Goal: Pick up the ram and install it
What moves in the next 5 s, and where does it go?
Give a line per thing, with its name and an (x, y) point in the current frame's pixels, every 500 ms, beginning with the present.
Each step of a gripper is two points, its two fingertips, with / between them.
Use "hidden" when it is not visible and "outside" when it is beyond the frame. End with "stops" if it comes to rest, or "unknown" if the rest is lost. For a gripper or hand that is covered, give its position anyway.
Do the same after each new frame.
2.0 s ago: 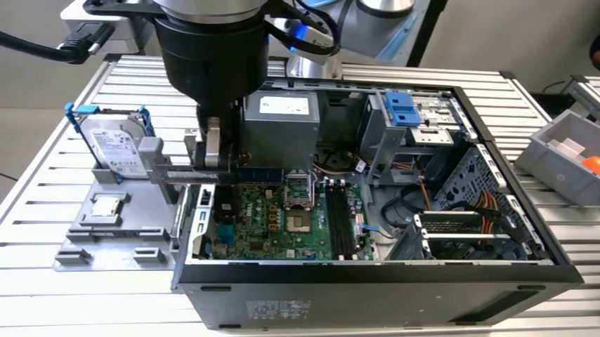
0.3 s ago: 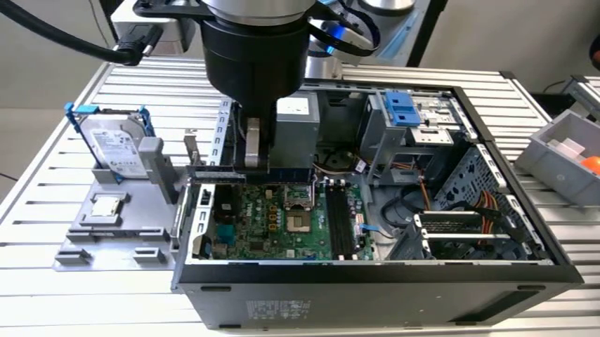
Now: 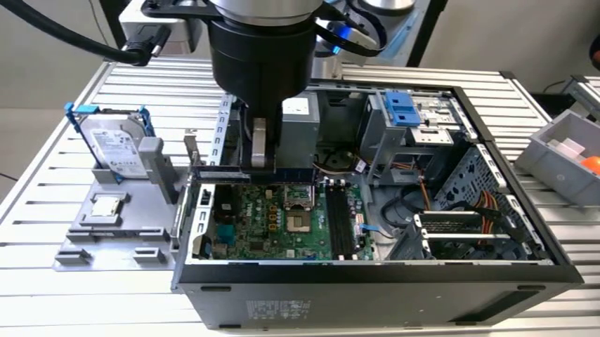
blue RAM stick: (254, 175) (262, 175) (271, 175) (277, 175) (287, 175) (295, 175) (304, 175) (311, 175) (319, 175) (326, 175) (335, 175)
gripper: (263, 177)/(263, 177) (271, 177)/(271, 177) (279, 177)/(279, 177) (287, 177)/(287, 177) (295, 177)/(295, 177) (303, 177)/(303, 177) (311, 177)/(311, 177) (318, 178)/(318, 178) (326, 177)/(326, 177) (333, 178)/(333, 178) (339, 178)/(339, 178)

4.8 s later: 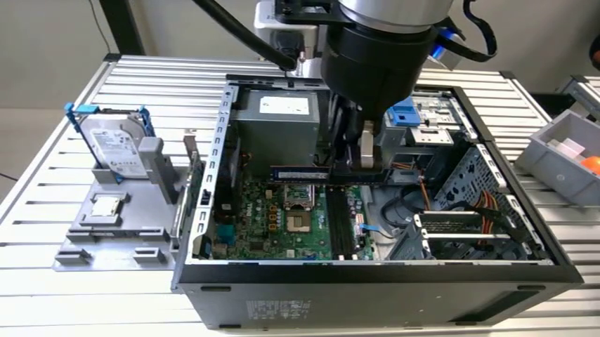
blue RAM stick: (330, 175) (342, 175) (351, 175) (359, 176) (366, 176) (372, 176) (378, 176) (384, 176) (389, 176) (394, 176) (398, 176)
gripper: (337, 178)/(337, 178) (344, 178)/(344, 178) (356, 178)/(356, 178) (362, 178)/(362, 178) (369, 178)/(369, 178) (375, 178)/(375, 178) (381, 178)/(381, 178) (386, 178)/(386, 178) (391, 178)/(391, 178) (396, 178)/(396, 178) (400, 178)/(400, 178)

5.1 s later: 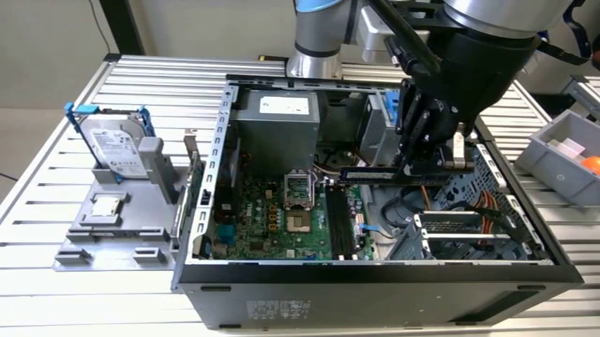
blue RAM stick: (398, 176) (397, 173) (396, 169) (395, 166) (393, 162) (392, 159) (391, 155) (389, 151) (387, 146) (385, 141) (384, 137)
gripper: (400, 178)/(400, 178) (400, 178)/(400, 178) (401, 178)/(401, 178) (399, 173)/(399, 173) (396, 166)/(396, 166) (394, 160)/(394, 160) (393, 156)/(393, 156) (391, 153)/(391, 153) (389, 148)/(389, 148) (388, 143)/(388, 143) (386, 138)/(386, 138)

